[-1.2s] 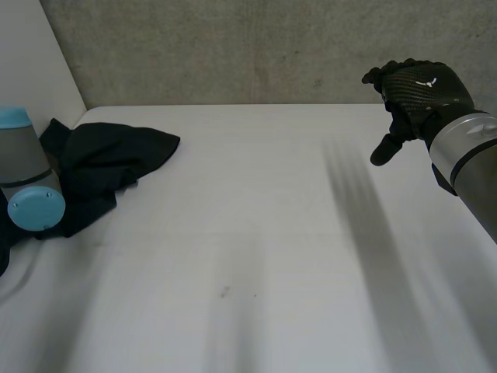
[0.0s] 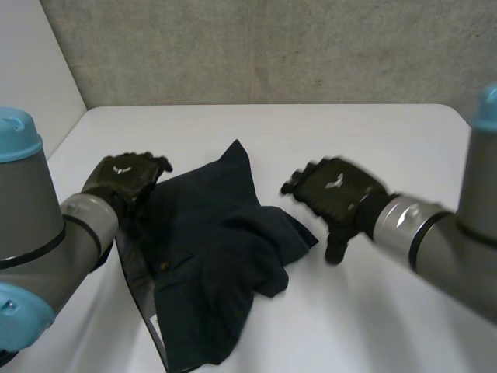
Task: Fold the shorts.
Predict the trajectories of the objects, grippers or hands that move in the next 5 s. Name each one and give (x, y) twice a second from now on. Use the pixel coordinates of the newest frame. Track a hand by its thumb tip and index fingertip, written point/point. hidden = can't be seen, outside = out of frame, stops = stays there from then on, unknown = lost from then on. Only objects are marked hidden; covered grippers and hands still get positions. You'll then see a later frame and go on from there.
dark navy shorts: (211, 250) (219, 245) (227, 239) (224, 228) (132, 161) (192, 181) (271, 226) (273, 220) (285, 209) (299, 198) (306, 192)
left black-gloved robot hand: (145, 221)/(169, 168) (166, 253)/(188, 197) (186, 285)/(207, 227) (169, 237)/(176, 195) (163, 112)/(167, 82) (274, 165)/(291, 132) (288, 183)/(325, 109) (207, 186)/(235, 121) (190, 190)/(212, 135) (190, 189)/(208, 140) (195, 193)/(212, 151)
right black-gloved robot hand: (333, 259)/(283, 191) (316, 252)/(273, 190) (298, 246)/(264, 189) (300, 238)/(274, 175) (315, 225)/(294, 155) (362, 188)/(352, 118) (371, 195)/(356, 131) (360, 173)/(348, 139) (343, 208)/(331, 169) (321, 261)/(309, 208) (324, 268)/(315, 224)

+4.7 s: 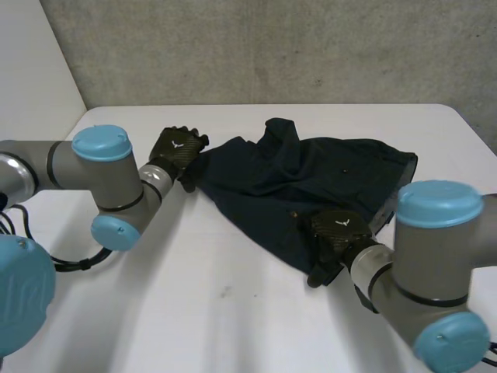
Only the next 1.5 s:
dark navy shorts: (304, 194) (305, 188) (279, 174) (264, 185)
left black-gloved robot hand: (189, 188)/(207, 142) (198, 189)/(214, 153) (167, 162)/(184, 132) (165, 154)/(180, 124)
right black-gloved robot hand: (313, 282)/(300, 224) (327, 252)/(318, 211) (358, 172)/(346, 138) (356, 146)/(342, 117)

